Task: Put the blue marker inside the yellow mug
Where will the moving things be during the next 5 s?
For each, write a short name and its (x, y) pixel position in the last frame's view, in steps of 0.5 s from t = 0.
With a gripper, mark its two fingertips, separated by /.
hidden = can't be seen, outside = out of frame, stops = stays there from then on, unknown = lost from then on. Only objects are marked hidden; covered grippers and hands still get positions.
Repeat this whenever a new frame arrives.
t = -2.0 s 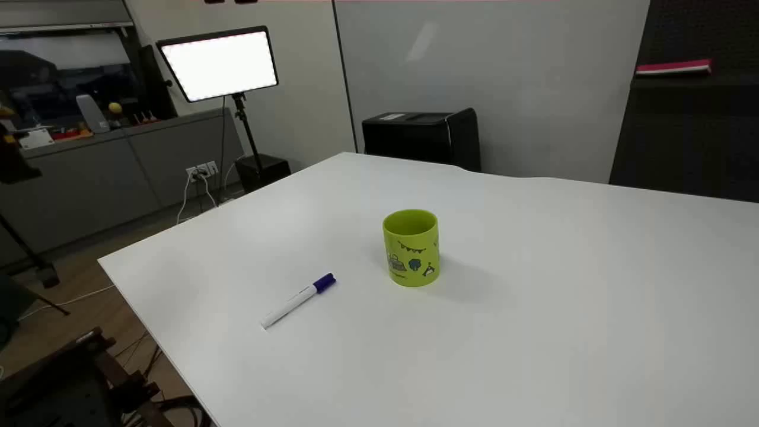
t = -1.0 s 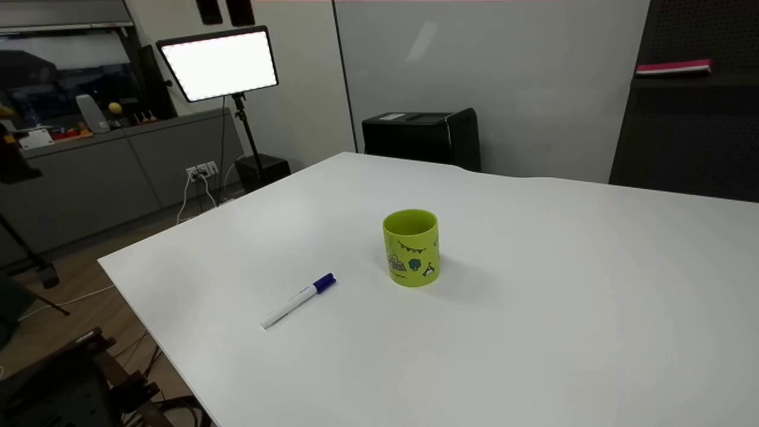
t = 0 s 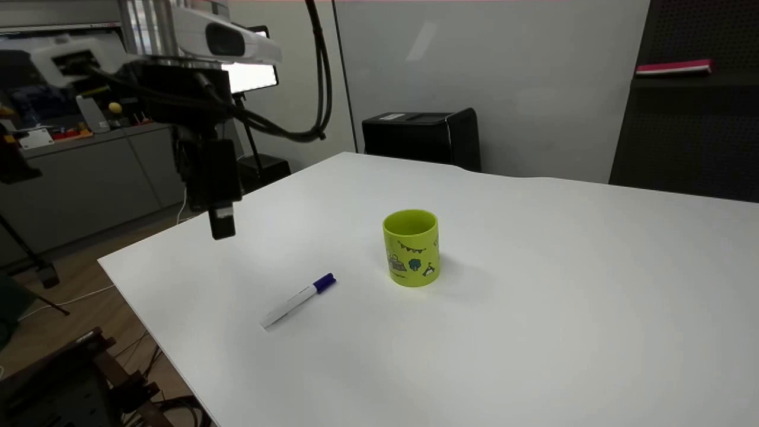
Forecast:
black two-finger gripper: (199, 210)/(224, 236) (225, 238)/(253, 267) (263, 260)/(294, 287) (287, 280)/(320, 306) (283, 285)/(313, 308) (283, 279)/(313, 303) (283, 273)/(312, 297) (283, 267)/(311, 292) (273, 276)/(300, 302) (274, 289)/(300, 317) (281, 303)/(296, 322)

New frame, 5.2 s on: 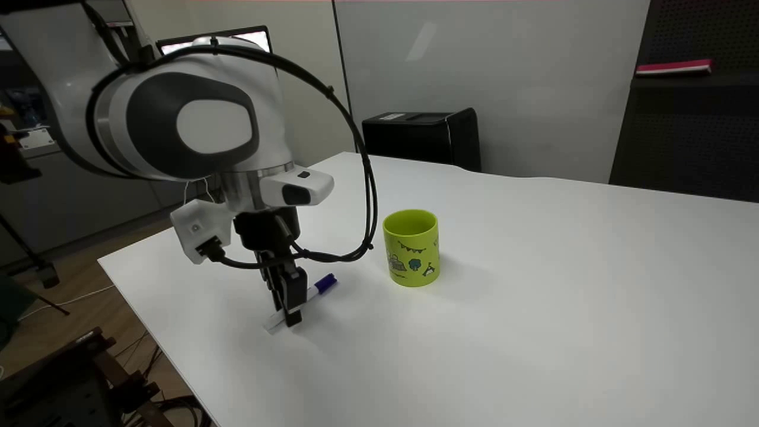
white marker with blue cap: (301, 304) (301, 271) (301, 239) (302, 206) (320, 172) (353, 185) (380, 191) (375, 194) (372, 212) (373, 233) (375, 251)
yellow-green patterned mug: (412, 248) (412, 248) (412, 248) (412, 248) (412, 248) (412, 248) (412, 248) (412, 248) (410, 249) (397, 256) (387, 264)
black two-finger gripper: (285, 310)/(293, 323) (283, 275)/(290, 286) (281, 240)/(286, 250) (281, 204)/(284, 213) (299, 165)/(302, 174) (332, 176)/(334, 185) (361, 181)/(361, 191) (358, 183)/(357, 193) (356, 200)/(354, 211) (356, 221)/(355, 231) (359, 225)/(358, 244)

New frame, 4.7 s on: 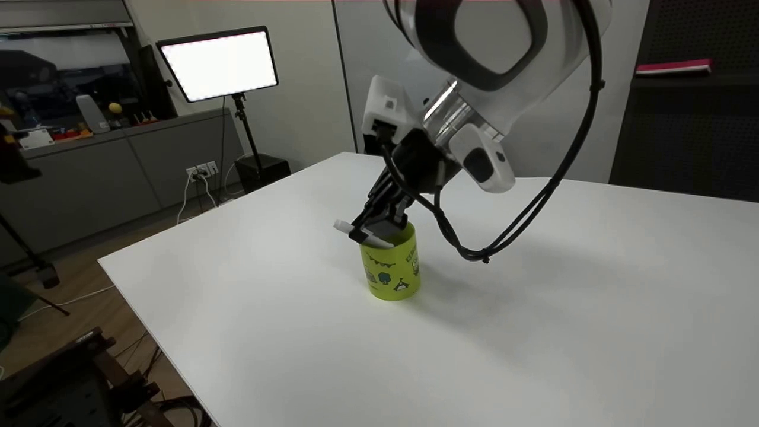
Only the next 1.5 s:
white marker with blue cap: (374, 242) (377, 259) stops
black two-finger gripper: (358, 229)/(357, 240) (359, 222)/(358, 247) (350, 190)/(359, 217) (340, 159)/(361, 185)

